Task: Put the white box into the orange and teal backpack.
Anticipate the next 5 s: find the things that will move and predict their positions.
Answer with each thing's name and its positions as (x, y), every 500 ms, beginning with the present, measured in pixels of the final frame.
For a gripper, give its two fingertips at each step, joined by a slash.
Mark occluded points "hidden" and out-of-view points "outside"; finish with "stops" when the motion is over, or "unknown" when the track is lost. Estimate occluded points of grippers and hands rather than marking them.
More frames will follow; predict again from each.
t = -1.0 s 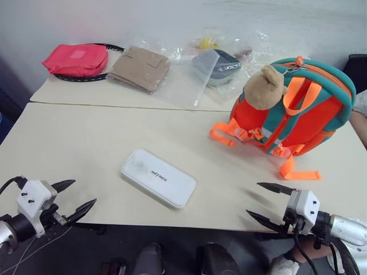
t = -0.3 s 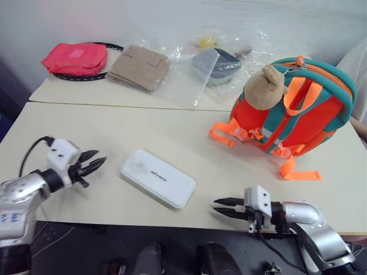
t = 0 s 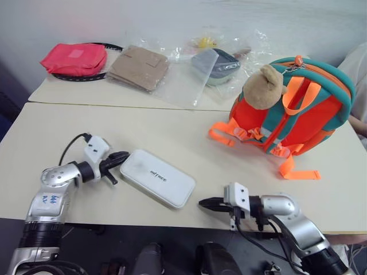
white plastic box: (158, 179) (166, 179) (178, 178) (177, 179) (174, 178) (174, 173) (151, 159) (137, 159) (114, 149) (102, 138) (120, 114)
orange and teal backpack: (293, 109) (293, 109) (293, 109) (293, 109) (294, 109) (296, 109) (293, 109) (297, 109) (267, 109) (216, 128) (214, 130)
tan plush zipper keychain: (265, 88) (265, 88) (265, 88) (265, 88) (266, 88) (268, 89) (265, 88) (268, 88) (225, 78) (170, 120) (179, 130)
left gripper: (130, 155)/(128, 152) (134, 168)/(132, 165) (136, 179)/(134, 176) (133, 176)/(128, 180) (153, 174)/(146, 181) (161, 170)/(156, 174) (139, 161)/(136, 164) (126, 164)/(124, 168) (105, 155)/(104, 160) (95, 143)/(95, 148) (107, 125)/(105, 131)
right gripper: (198, 204)/(199, 202) (201, 186)/(201, 184) (217, 172)/(217, 170) (219, 170)/(220, 168) (210, 170)/(211, 167) (214, 173)/(214, 169) (275, 168)/(295, 155) (252, 136)/(274, 131) (215, 131)/(223, 129) (191, 178)/(196, 175) (196, 176)/(201, 174)

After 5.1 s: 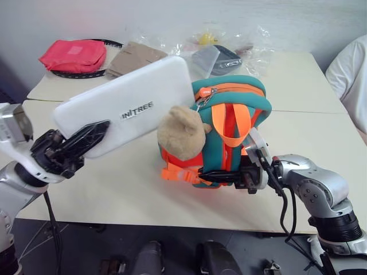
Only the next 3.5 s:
white plastic box: (125, 107) (156, 124) hidden hidden hidden hidden hidden hidden
orange and teal backpack: (213, 130) (217, 127) (217, 127) (216, 127) (214, 126) (209, 126) (204, 126) (208, 127)
tan plush zipper keychain: (182, 133) (182, 122) (179, 123) (176, 126) (184, 129) (172, 127) (127, 116) (143, 147)
left gripper: (110, 120)/(108, 126) (149, 135)/(146, 128) (191, 125)/(188, 117) (174, 132)/(171, 114) (168, 145)/(159, 114) (185, 137)/(169, 111) (137, 117)/(127, 107) (151, 154)/(140, 139)
right gripper: (198, 176)/(202, 174) (197, 174)/(201, 172) (194, 172)/(198, 170) (191, 168)/(196, 166) (192, 166)/(197, 165) (192, 167)/(197, 165) (192, 167)/(196, 165) (196, 167)/(206, 160)

